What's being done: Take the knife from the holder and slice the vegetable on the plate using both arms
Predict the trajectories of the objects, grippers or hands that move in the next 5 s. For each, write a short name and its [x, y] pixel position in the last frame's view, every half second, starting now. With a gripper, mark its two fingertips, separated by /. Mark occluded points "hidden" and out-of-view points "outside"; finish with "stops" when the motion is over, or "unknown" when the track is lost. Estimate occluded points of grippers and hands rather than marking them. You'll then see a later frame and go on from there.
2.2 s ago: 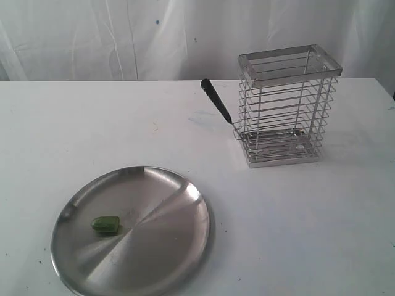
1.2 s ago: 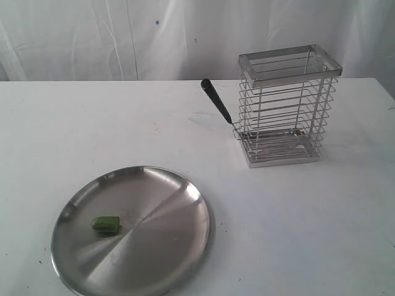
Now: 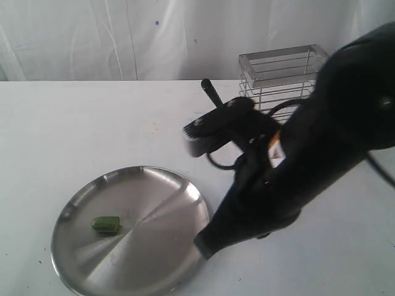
black knife: [222, 111] hidden hidden hidden [222, 111] [222, 111] [222, 111] [223, 111] [226, 107] [222, 96] [192, 74]
robot's right gripper: [236, 228]/[236, 228] [194, 198]/[194, 198] [190, 162]/[190, 162] [176, 116]/[183, 111] [179, 82]/[211, 66] [189, 59]/[223, 45] [185, 85]/[218, 70] [197, 98]/[224, 82] [207, 91]/[217, 84] [212, 76]/[223, 69] [211, 47]/[224, 40]

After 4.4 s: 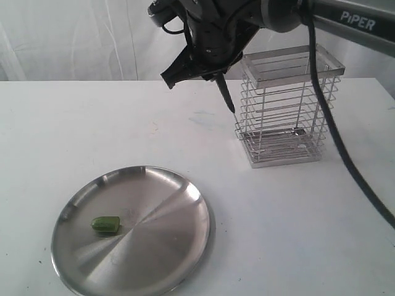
black knife: [228, 101] [198, 79] [164, 75] [137, 119] [168, 154] [187, 171] [192, 194] [194, 201] [196, 208] [191, 211] [186, 214]
robot's right gripper: [210, 80]/[221, 73] [219, 55]/[230, 47] [122, 13]/[139, 8] [157, 104]/[173, 100] [179, 141]/[191, 139] [202, 163]/[214, 163] [210, 181]/[222, 180] [210, 212]/[222, 212] [213, 238]/[225, 238] [203, 259]/[216, 258] [199, 262]/[213, 261]

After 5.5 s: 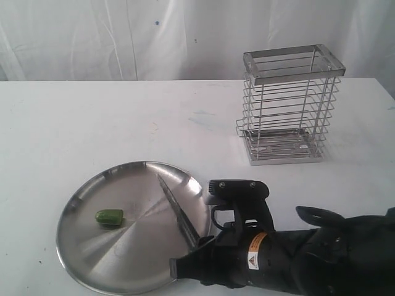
black knife: [181, 217] [168, 223] [143, 238] [119, 244] [117, 248] [119, 245] [120, 244] [120, 244] [120, 244] [118, 244] [121, 242]
robot's right gripper: [191, 261]/[213, 257] [185, 232]/[213, 226] [170, 218]/[199, 205] [142, 236]/[175, 228] [107, 241]/[141, 239] [66, 233]/[104, 231] [104, 243]/[142, 235] [90, 257]/[125, 252] [94, 264]/[127, 260] [101, 258]/[116, 256] [119, 249]/[129, 247]

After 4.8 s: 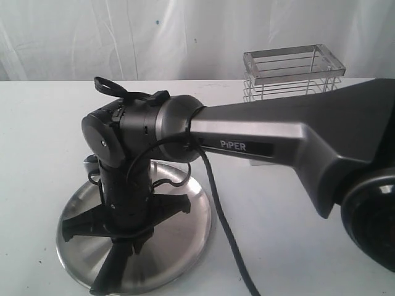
black knife: [121, 242] [121, 242] [121, 242] [138, 225] [129, 188] [171, 195] [174, 209] [201, 249] [191, 249] [194, 250] [192, 247]
robot's right gripper: [129, 253]/[132, 252] [91, 258]/[131, 250] [94, 264]/[130, 258] [125, 251]/[141, 246] [123, 218]/[140, 211] [170, 194]/[182, 197] [166, 221]/[175, 226] [194, 265]/[204, 266] [188, 274]/[200, 271] [193, 275]/[205, 271] [189, 274]/[207, 268]

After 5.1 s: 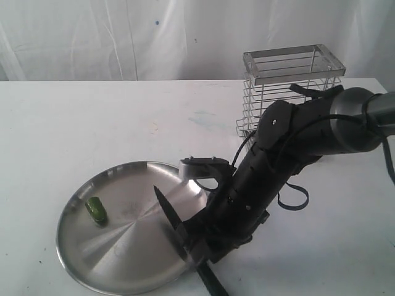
black knife: [192, 246] [192, 246] [192, 246] [192, 246] [192, 246] [192, 246] [181, 240] [160, 231] [152, 228] [155, 230] [162, 247]
robot's right gripper: [188, 270]/[207, 264] [226, 271]/[246, 257] [187, 292]/[211, 274] outside/[225, 275] [190, 293]/[223, 274] [202, 289]/[228, 276] [205, 288]/[220, 280] [169, 255]/[186, 250] [131, 239]/[148, 240] [134, 228]/[144, 238] [153, 272]/[163, 281]

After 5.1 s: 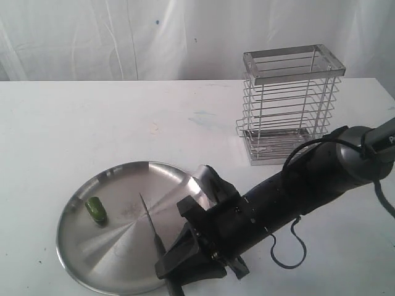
black knife: [164, 252] [159, 229] [154, 238] [147, 243] [149, 244] [149, 244] [149, 244] [149, 244] [149, 244] [149, 243] [152, 242]
robot's right gripper: [153, 272]/[163, 281] [150, 248]/[159, 259] [148, 247]/[155, 260] [150, 239]/[162, 263] [127, 217]/[147, 230] [131, 254]/[156, 242] [128, 210]/[150, 202] [120, 235]/[142, 226] [114, 246]/[134, 237] [138, 253]/[160, 239] [149, 257]/[171, 245]

